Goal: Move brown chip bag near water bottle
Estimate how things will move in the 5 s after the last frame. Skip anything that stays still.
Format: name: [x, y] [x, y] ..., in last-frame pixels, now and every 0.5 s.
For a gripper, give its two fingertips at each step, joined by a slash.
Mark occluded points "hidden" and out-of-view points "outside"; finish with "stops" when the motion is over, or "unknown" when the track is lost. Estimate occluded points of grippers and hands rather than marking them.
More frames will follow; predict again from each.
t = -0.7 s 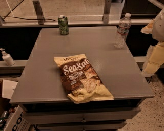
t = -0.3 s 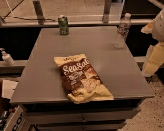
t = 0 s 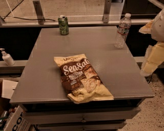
brown chip bag: [82, 79] [82, 79] [82, 79] [82, 79] [82, 79] [81, 79] [78, 80] [77, 81] [84, 77] [95, 70] [106, 63]
robot gripper: [144, 74]/[140, 31] [129, 84]/[127, 44] [113, 92]/[114, 55] [102, 98]/[103, 62] [96, 102]/[98, 66] [92, 104]/[94, 70] [92, 99]/[94, 78] [94, 95]/[95, 84] [101, 86]/[102, 79] [111, 76]/[112, 71] [121, 67]/[122, 63]

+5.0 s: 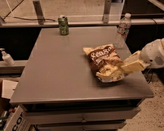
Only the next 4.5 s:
brown chip bag: [106, 63] [107, 61] [106, 59] [104, 58] [105, 56] [109, 54] [110, 54] stops
robot gripper: [121, 67]/[122, 63] [122, 64]/[122, 61] [121, 63]/[121, 59] [119, 61]/[120, 57] [120, 59]/[121, 55] [123, 57]/[124, 52] [124, 58]/[125, 52] [124, 61]/[125, 52] [128, 65]/[129, 47] [135, 70]/[136, 42]

